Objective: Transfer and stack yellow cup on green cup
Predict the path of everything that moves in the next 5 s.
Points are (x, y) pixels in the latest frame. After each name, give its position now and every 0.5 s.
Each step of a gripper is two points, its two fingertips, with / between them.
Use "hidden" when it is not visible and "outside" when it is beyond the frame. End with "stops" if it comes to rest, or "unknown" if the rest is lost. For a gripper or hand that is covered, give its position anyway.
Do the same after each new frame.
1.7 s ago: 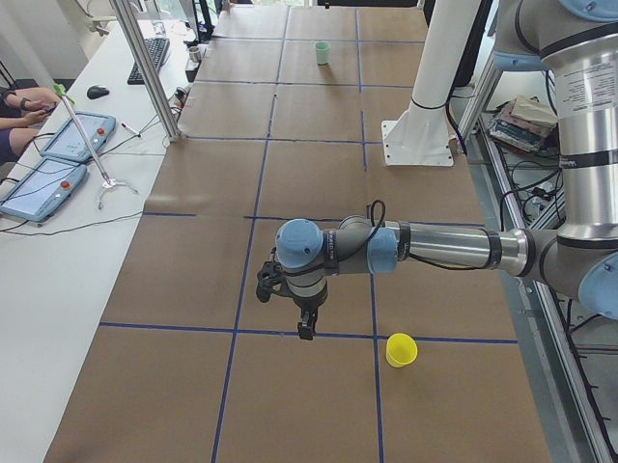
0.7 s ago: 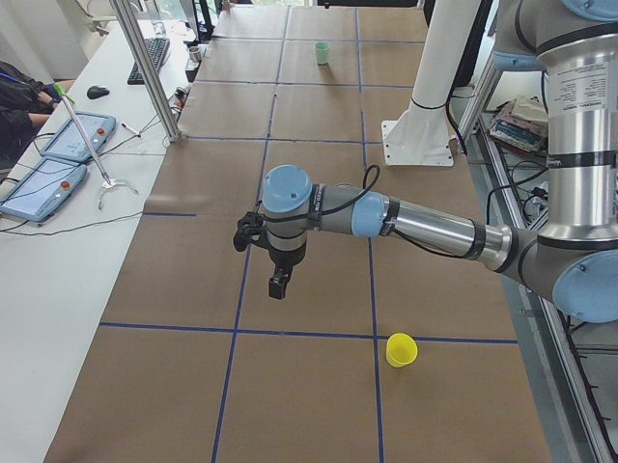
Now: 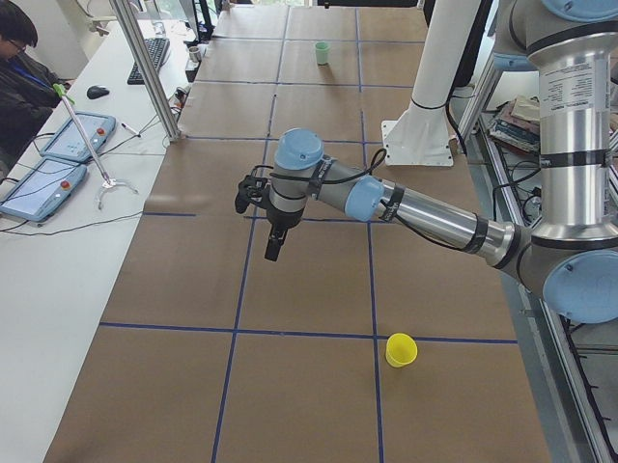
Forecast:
yellow cup: (401, 350) (401, 350) (401, 350) (401, 350) (401, 350) (401, 350) (401, 350) (401, 350) (401, 352) (400, 356) (398, 362)
robot's left gripper: (273, 259)/(282, 230) (297, 248)/(294, 224) (319, 269)/(304, 249) (348, 293)/(322, 277) (384, 303)/(354, 292) (411, 317)/(380, 308) (413, 335)/(381, 326) (412, 345)/(381, 335) (411, 361)/(380, 351) (410, 374)/(379, 364) (405, 378)/(382, 370)

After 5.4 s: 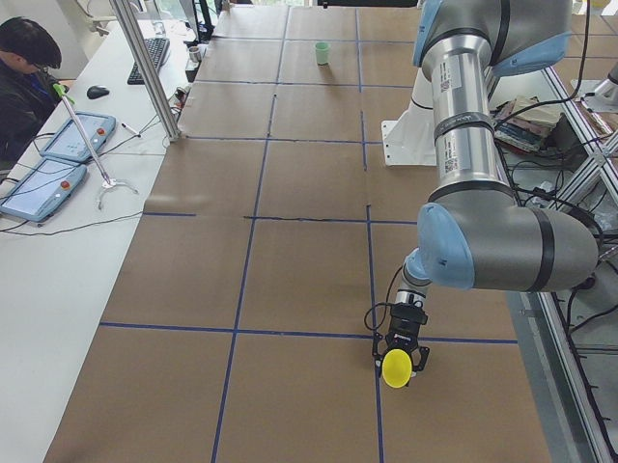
yellow cup: (397, 368) (345, 362) (293, 356) (247, 299) (201, 240) (175, 188) (205, 151) (234, 114) (258, 86) (263, 86) (267, 87)
robot's left gripper: (402, 387)/(378, 379) (353, 383)/(330, 372) (303, 378)/(283, 364) (237, 366)/(224, 347) (190, 294)/(189, 273) (164, 191)/(172, 175) (195, 130)/(203, 119) (230, 105)/(234, 95) (255, 103)/(256, 93) (263, 101)/(264, 92) (263, 101)/(265, 92)
robot's right gripper: (326, 12)/(326, 3) (326, 12)/(326, 3) (326, 12)/(326, 3) (326, 12)/(326, 3) (324, 12)/(322, 4) (321, 12)/(319, 4) (310, 11)/(308, 3) (297, 14)/(296, 7) (281, 18)/(284, 11) (277, 33)/(281, 26) (264, 54)/(270, 45)

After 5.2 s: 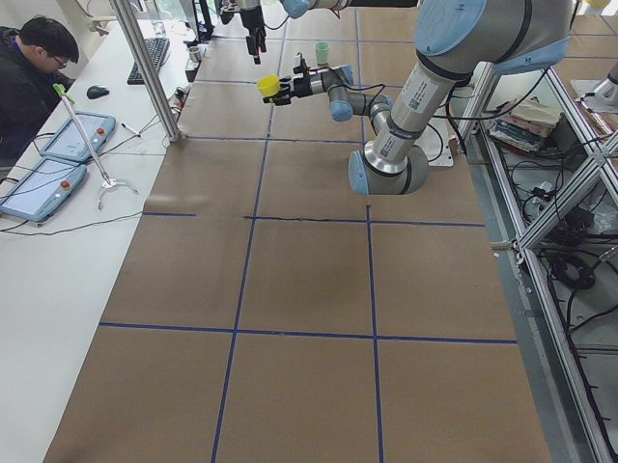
robot's right gripper: (257, 65)/(262, 55) (254, 80)/(258, 68) (256, 81)/(258, 70) (264, 88)/(264, 78) (266, 89)/(266, 80) (272, 85)/(271, 79) (273, 86)/(273, 80) (271, 85)/(270, 79) stops

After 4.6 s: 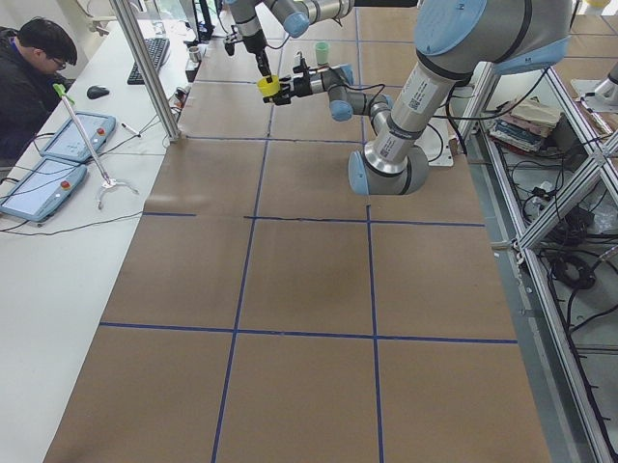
yellow cup: (269, 87) (269, 86) (269, 86) (254, 66) (239, 42) (239, 32) (265, 25) (289, 21) (303, 25) (316, 29) (323, 33)
robot's left gripper: (264, 102)/(265, 92) (264, 102)/(265, 92) (265, 103)/(267, 91) (265, 110)/(267, 98) (263, 116)/(267, 106) (244, 120)/(254, 110) (237, 134)/(249, 121) (238, 145)/(248, 129) (240, 174)/(251, 154) (242, 183)/(254, 162) (242, 183)/(255, 162)
robot's right gripper: (269, 85)/(268, 80) (268, 82)/(268, 82) (267, 81)/(267, 81) (254, 63)/(254, 62) (234, 31)/(234, 31) (238, 24)/(238, 23) (266, 19)/(266, 19) (291, 14)/(291, 14) (311, 18)/(311, 18) (320, 24)/(320, 24) (323, 30)/(323, 30)

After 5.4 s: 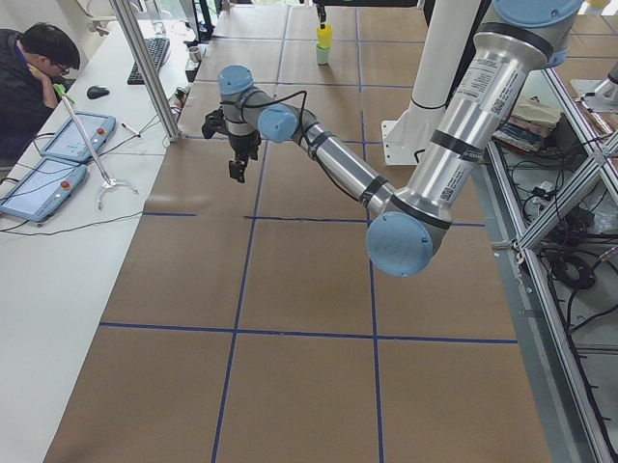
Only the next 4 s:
robot's left gripper: (242, 183)/(254, 162) (242, 182)/(254, 162) (242, 182)/(254, 161) (236, 190)/(251, 170) (215, 234)/(236, 213) (240, 309)/(256, 279) (274, 341)/(286, 308) (283, 348)/(295, 314) (284, 349)/(295, 315)
robot's right gripper: (323, 32)/(323, 32) (320, 34)/(320, 33) (320, 35)/(318, 31) (321, 24)/(318, 16) (329, 6)/outside stops

